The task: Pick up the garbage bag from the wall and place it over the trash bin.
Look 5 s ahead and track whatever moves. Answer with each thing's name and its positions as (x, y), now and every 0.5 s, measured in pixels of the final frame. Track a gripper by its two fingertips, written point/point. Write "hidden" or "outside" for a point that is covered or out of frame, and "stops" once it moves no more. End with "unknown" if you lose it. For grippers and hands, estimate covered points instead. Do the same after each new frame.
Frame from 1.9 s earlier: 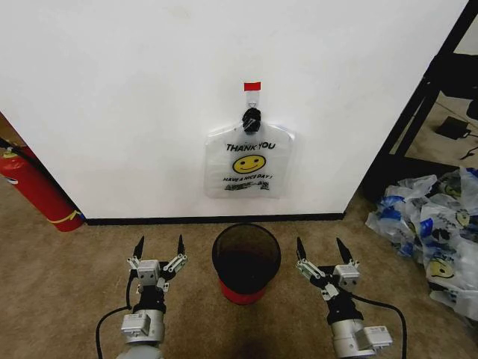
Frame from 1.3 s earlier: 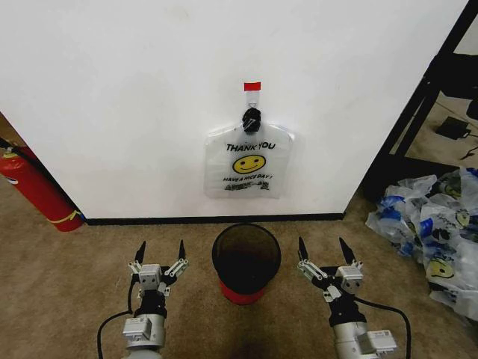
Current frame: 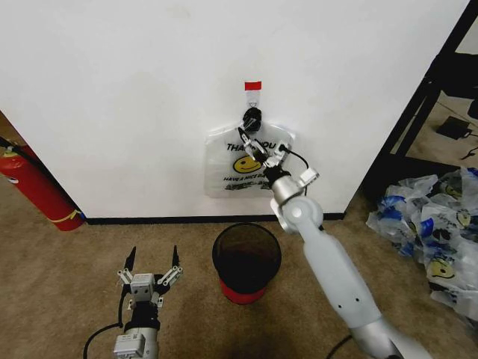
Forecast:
translucent smiley plastic bag with blue handles: (248, 162) (248, 162) (248, 162) (248, 162) (248, 162) (248, 162) (247, 163) (247, 165) (250, 167) (253, 170) (259, 177)
robot's left gripper: (136, 249)/(173, 247) (135, 248)/(172, 246) (135, 247)/(173, 245) (131, 242)/(169, 240) (131, 242)/(169, 240) (130, 241)/(168, 239) (131, 240)/(170, 238) (134, 238)/(172, 236) (139, 233)/(175, 232) (142, 230)/(177, 230) (140, 229)/(176, 228)
robot's right gripper: (255, 137)/(242, 127) (255, 131)/(244, 117) (255, 130)/(247, 114) (251, 125)/(246, 115) (251, 122)/(251, 120) (254, 121)/(254, 120) (260, 142)/(260, 141) (260, 170)/(260, 170) (261, 196)/(260, 196) (263, 217)/(263, 217) (272, 233)/(272, 233)

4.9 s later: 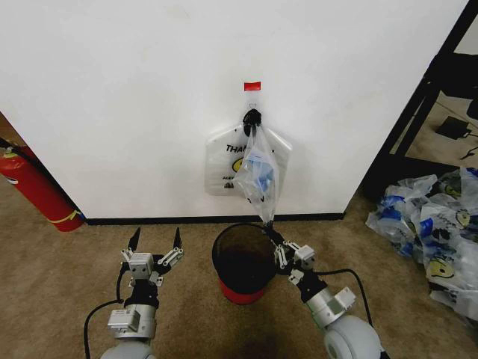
robot's left gripper: (140, 229)/(176, 229) (139, 229)/(175, 228) (138, 229)/(174, 228) (152, 207)/(188, 209) (187, 174)/(220, 189) (223, 169)/(252, 186) (246, 167)/(273, 187) (251, 173)/(276, 192) (262, 177)/(276, 189) (265, 179)/(266, 179) (270, 178)/(270, 178)
robot's right gripper: (270, 230)/(270, 230) (275, 244)/(275, 244) (274, 252)/(274, 252) (278, 233)/(278, 233) (264, 221)/(264, 221) (271, 221)/(271, 221) (276, 222)/(275, 222) (279, 221)/(279, 221) (281, 219)/(281, 219) (283, 217)/(283, 217) (296, 214)/(288, 218)

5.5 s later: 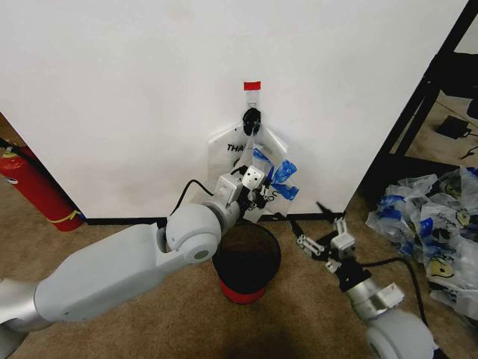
translucent smiley plastic bag with blue handles: (261, 180) (263, 181) (261, 182) (260, 183) (259, 183) (262, 184) (264, 188) (266, 192) (266, 196) (257, 211) (248, 231)
robot's left gripper: (269, 181)/(269, 181) (282, 182)/(282, 183) (277, 184)/(277, 184) (275, 186)/(275, 186) (276, 186)/(276, 186) (271, 185)/(271, 185) (265, 206)/(265, 206) (264, 192)/(264, 192) (247, 169)/(248, 169) (225, 190)/(225, 190) (213, 204)/(213, 204)
robot's right gripper: (320, 201)/(294, 214) (327, 182)/(298, 199) (309, 175)/(285, 195) (292, 182)/(277, 196) (283, 187)/(280, 190) (290, 185)/(290, 185) (294, 202)/(294, 202) (301, 182)/(301, 182) (305, 152)/(305, 152) (285, 163)/(285, 163) (260, 179)/(260, 179)

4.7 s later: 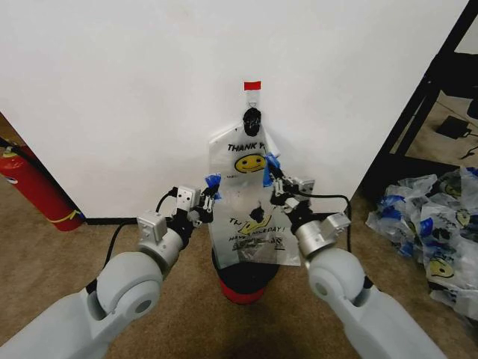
translucent smiley plastic bag with blue handles: (252, 218) (246, 239) (247, 247) (250, 256) (254, 268) (251, 271) (250, 270) (250, 270) (251, 269) (253, 269) (255, 270)
robot's left gripper: (217, 186)/(217, 186) (217, 216)/(217, 216) (218, 246)/(218, 246) (211, 255)/(211, 255) (209, 275)/(210, 275) (206, 287)/(206, 287) (209, 295)/(209, 295) (208, 288)/(208, 288) (212, 293)/(212, 293) (205, 285)/(220, 290) (194, 287)/(224, 299)
robot's right gripper: (271, 164)/(271, 164) (264, 197)/(264, 197) (271, 222)/(271, 222) (282, 244)/(282, 244) (293, 260)/(293, 260) (295, 267)/(295, 267) (293, 268)/(293, 268) (294, 263)/(293, 263) (294, 264)/(294, 264) (301, 259)/(294, 260) (313, 260)/(290, 262)

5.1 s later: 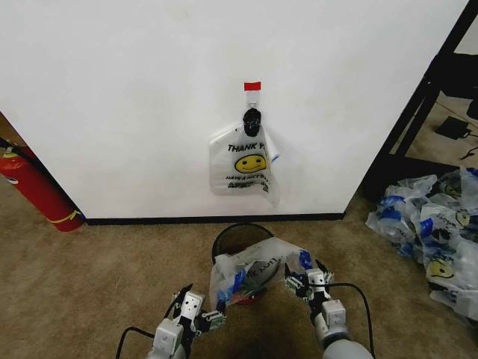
translucent smiley plastic bag with blue handles: (255, 270) (256, 271) (256, 271) (256, 271) (256, 271) (259, 271) (263, 269) (265, 264) (256, 252) (238, 253) (244, 253)
black and red trash bin: (245, 263) (245, 263) (245, 263) (245, 263) (245, 263) (246, 262) (248, 261) (248, 258) (238, 248) (223, 252) (228, 254)
robot's left gripper: (193, 287)/(224, 299) (188, 278)/(221, 291) (182, 243)/(212, 252) (202, 211)/(227, 220) (227, 222)/(247, 234) (225, 223)/(241, 233) (231, 231)/(237, 234) (234, 231)/(234, 231) (220, 220)/(220, 220) (194, 234)/(194, 234) (206, 243)/(207, 243)
robot's right gripper: (314, 260)/(288, 264) (324, 259)/(293, 263) (323, 233)/(290, 243) (362, 221)/(323, 228) (381, 226)/(339, 231) (383, 222)/(341, 226) (380, 221)/(340, 225) (380, 222)/(340, 225) (376, 221)/(336, 224) (369, 220)/(330, 223) (368, 223)/(328, 226)

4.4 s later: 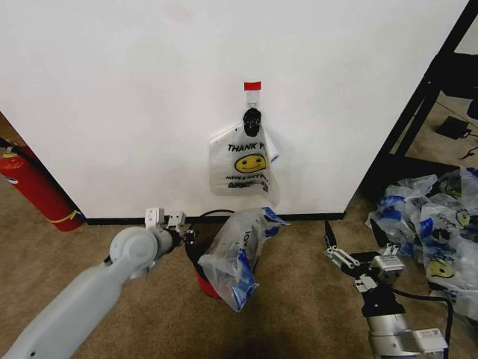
translucent smiley plastic bag with blue handles: (237, 254) (243, 253) (249, 252) (249, 252) stops
black and red trash bin: (222, 252) (227, 253) (231, 255) stops
robot's left gripper: (198, 231)/(198, 231) (202, 239)/(202, 239) (206, 244)/(206, 244) (206, 248)/(206, 248) (199, 248)/(213, 243) (176, 233)/(204, 233) (218, 210)/(245, 222) (250, 206)/(277, 220) (243, 222)/(265, 233) (247, 231)/(254, 235) (252, 231)/(252, 231)
robot's right gripper: (370, 220)/(331, 223) (368, 222)/(329, 226) (363, 227)/(324, 230) (361, 229)/(322, 232) (359, 229)/(321, 232) (364, 228)/(325, 229) (387, 235)/(348, 230) (389, 243)/(350, 236) (380, 240)/(342, 234) (354, 239)/(319, 238) (317, 229)/(289, 234)

